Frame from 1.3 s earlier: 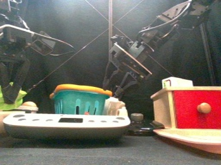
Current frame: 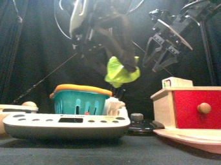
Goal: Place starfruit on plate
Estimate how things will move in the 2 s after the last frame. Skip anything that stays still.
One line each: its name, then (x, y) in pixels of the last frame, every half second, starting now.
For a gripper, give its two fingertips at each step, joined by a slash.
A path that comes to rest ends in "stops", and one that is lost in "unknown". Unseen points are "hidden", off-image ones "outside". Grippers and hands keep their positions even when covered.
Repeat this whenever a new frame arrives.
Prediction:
green starfruit: (122, 72) (178, 76) (187, 92) (196, 107) (205, 122)
left gripper: (133, 72)/(110, 78) (199, 77)/(163, 85) (207, 87)/(170, 96) (214, 97)/(177, 107) (220, 107)/(184, 119)

